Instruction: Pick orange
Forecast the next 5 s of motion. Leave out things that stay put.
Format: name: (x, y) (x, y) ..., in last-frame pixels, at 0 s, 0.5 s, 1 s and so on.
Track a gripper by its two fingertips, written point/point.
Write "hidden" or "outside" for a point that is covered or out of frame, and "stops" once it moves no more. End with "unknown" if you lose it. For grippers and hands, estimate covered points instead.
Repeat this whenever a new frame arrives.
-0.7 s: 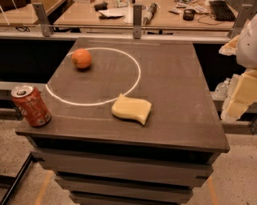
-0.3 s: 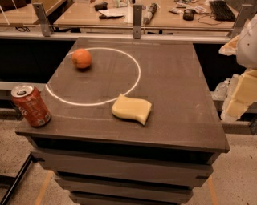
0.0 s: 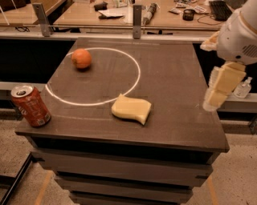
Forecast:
robot gripper: (209, 108)/(202, 46) (180, 92)/(178, 37) (151, 83)/(154, 33) (121, 76)/(131, 32) (92, 70)/(107, 32) (91, 69)/(106, 32) (88, 68)/(104, 33) (83, 66)/(100, 36) (78, 65)/(96, 39) (73, 63)/(86, 42) (75, 59)/(85, 43)

